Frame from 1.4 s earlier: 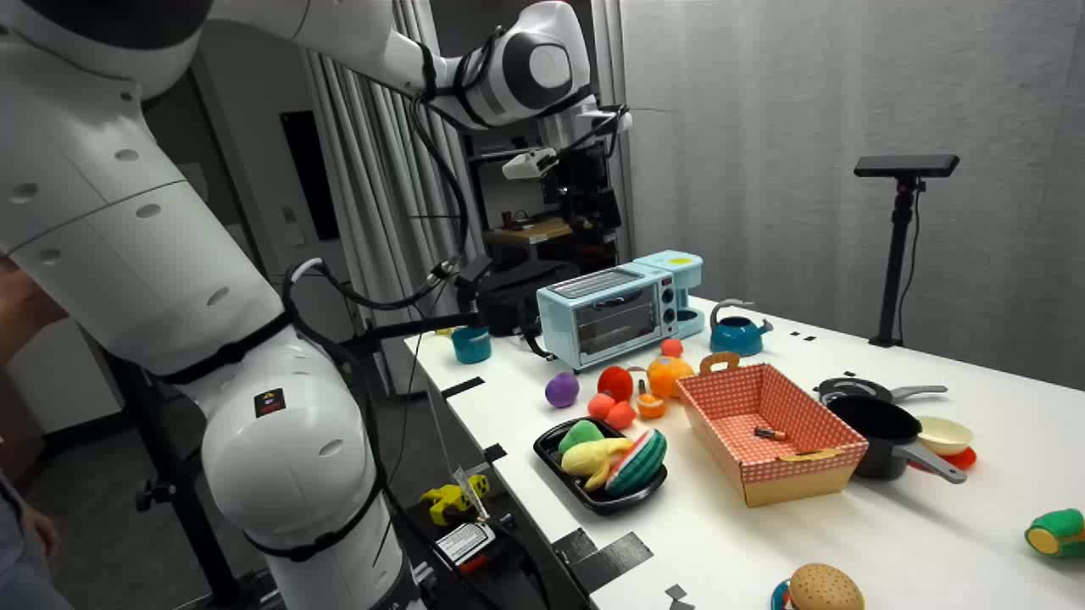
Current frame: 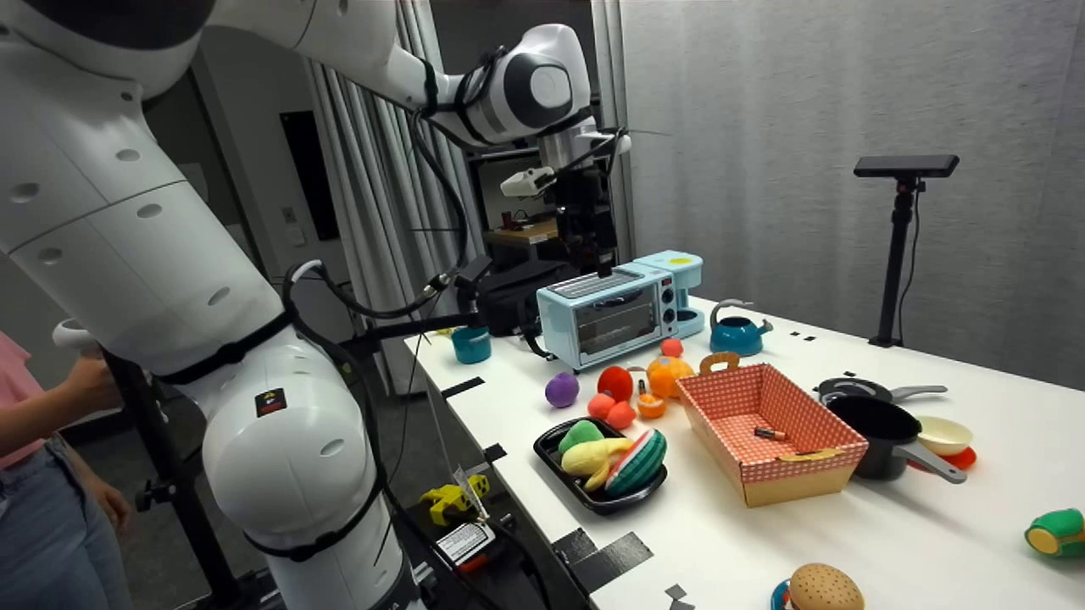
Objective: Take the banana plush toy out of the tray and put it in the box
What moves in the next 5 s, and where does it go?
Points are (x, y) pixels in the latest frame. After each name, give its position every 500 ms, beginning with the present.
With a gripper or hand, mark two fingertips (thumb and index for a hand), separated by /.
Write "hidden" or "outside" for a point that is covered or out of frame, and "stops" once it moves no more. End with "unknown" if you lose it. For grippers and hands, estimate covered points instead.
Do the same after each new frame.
yellow banana plush toy: (595, 459) (595, 459) (595, 459) (595, 459) (595, 459) (595, 459) (594, 456) (589, 443) (606, 380) (661, 361) (722, 350)
human hand on the left: (98, 352)/(132, 366) (78, 342)/(112, 351) (57, 332)/(91, 336) (97, 357)/(130, 361) (147, 387)/(178, 393) (186, 410)/(217, 416) (167, 401)/(199, 402) (62, 344)/(104, 351) (130, 292)/(163, 297) (162, 298)/(194, 304) (189, 314)/(220, 321)
human hand on the right: (112, 505)/(119, 530) (106, 507)/(112, 534) (101, 510)/(106, 537) (96, 503)/(100, 527) (91, 495)/(94, 516) (87, 488)/(90, 507) (91, 493)/(95, 514) (99, 502)/(106, 529) (91, 509)/(96, 536) stops
gripper: (606, 275)/(582, 267) (593, 333)/(570, 322) (593, 332)/(571, 321) (589, 391)/(568, 375) (581, 457)/(561, 435) (590, 483)/(571, 458) (597, 479)/(584, 464) (578, 464)/(575, 461) (592, 402)/(589, 400) (689, 354)/(685, 353) (750, 362)/(746, 361)

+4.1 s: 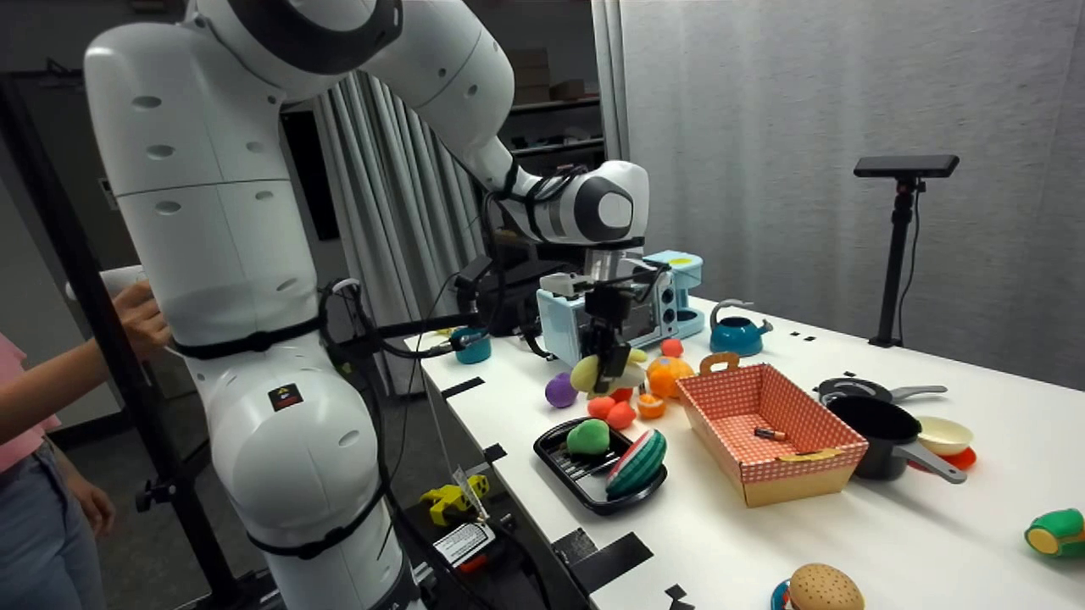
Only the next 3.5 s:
yellow banana plush toy: (609, 371) (669, 360) (730, 348) (757, 373) (762, 420) (765, 446) stops
human hand on the left: (139, 285)/(171, 290) (166, 300)/(197, 307) (193, 316)/(223, 324) (167, 311)/(201, 314) (107, 293)/(145, 286) (41, 281)/(82, 271) (13, 323)/(50, 339) (10, 358)/(44, 393)
human hand on the right: (90, 510)/(95, 537) (88, 509)/(94, 536) (86, 509)/(92, 536) (83, 509)/(90, 536) (80, 511)/(86, 538) (76, 515)/(84, 542) (72, 522)/(80, 550) (70, 525)/(78, 554)
gripper: (601, 394)/(598, 391) (701, 353)/(697, 352) (753, 363)/(749, 362) (765, 363)/(751, 362) (771, 355)/(743, 354) (767, 355)/(738, 350) (758, 357)/(730, 350) (758, 357)/(730, 351)

